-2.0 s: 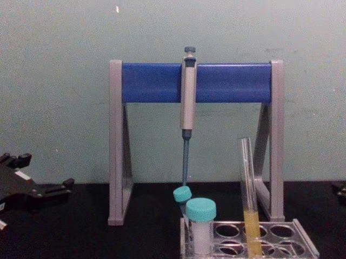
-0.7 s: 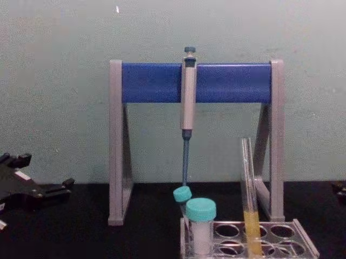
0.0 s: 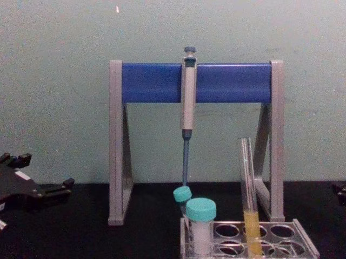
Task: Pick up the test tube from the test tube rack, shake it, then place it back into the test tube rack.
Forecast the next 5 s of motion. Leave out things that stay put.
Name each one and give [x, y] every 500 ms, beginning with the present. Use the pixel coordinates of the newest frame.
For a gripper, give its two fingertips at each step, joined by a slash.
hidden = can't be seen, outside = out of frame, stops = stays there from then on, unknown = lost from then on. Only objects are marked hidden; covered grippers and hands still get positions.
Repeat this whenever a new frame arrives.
glass test tube with yellow liquid: [250, 202] [250, 202] [250, 202] [250, 202] [250, 202] [250, 202] [250, 202] [250, 202] [249, 202] [249, 202] [254, 193]
robot's right gripper: [336, 185]/outside [336, 185]/outside [325, 187]/outside [292, 192]/[330, 172] [255, 198]/[291, 178] [226, 196]/[262, 177] [217, 189]/[253, 172] [220, 188]/[250, 173] [230, 183]/[243, 177] [233, 182]/[242, 178] [237, 170]/[246, 166]

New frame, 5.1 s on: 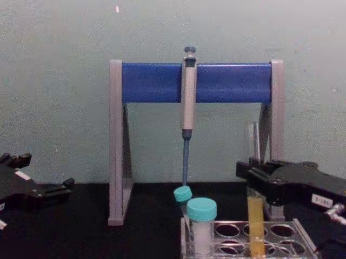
glass test tube with yellow liquid: [255, 190] [264, 169] [265, 134] [264, 122] [294, 135] [269, 150] [254, 132] [269, 128] [289, 136] [270, 153] [250, 132]
robot's right gripper: [240, 167]/[249, 163] [253, 146]/[262, 142] [255, 111]/[264, 108] [253, 100]/[263, 98] [281, 111]/[291, 108] [257, 124]/[266, 121] [242, 107]/[251, 104] [258, 103]/[267, 100] [282, 113]/[291, 110] [258, 126]/[267, 122] [239, 108]/[248, 105]

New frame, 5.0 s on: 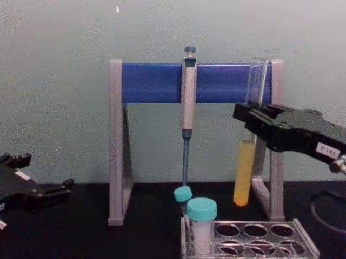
glass test tube with yellow liquid: [250, 132] [264, 127] [280, 130] [284, 147] [258, 147] [253, 135] [261, 135] [262, 135] [262, 134] [262, 137] [262, 148]
robot's right gripper: [239, 108]/[248, 105] [252, 104]/[261, 101] [271, 105]/[281, 102] [275, 123]/[283, 119] [241, 124]/[249, 121] [244, 106]/[252, 104] [251, 112]/[260, 109] [251, 111]/[260, 109] [251, 110]/[260, 107] [251, 109]/[260, 106] [253, 128]/[262, 125]

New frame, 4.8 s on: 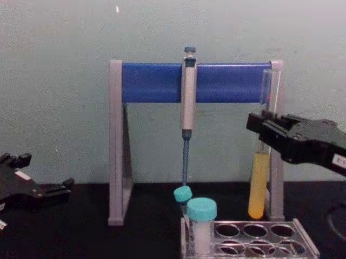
glass test tube with yellow liquid: [263, 144] [261, 154] [260, 162] [261, 171] [261, 184] [259, 195] [258, 200] [254, 202] [251, 202] stops
robot's right gripper: [252, 118]/[261, 115] [251, 136]/[260, 133] [248, 136]/[256, 132] [249, 145]/[257, 142] [249, 159]/[257, 156] [248, 173]/[257, 169] [246, 183]/[255, 179] [246, 183]/[254, 180] [238, 185]/[260, 177] [231, 189]/[267, 174] [251, 185]/[288, 170]

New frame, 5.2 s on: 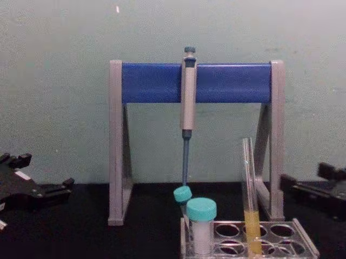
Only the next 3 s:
robot's right gripper: [280, 180]/[318, 167] [322, 207]/outside [316, 227]/outside stops

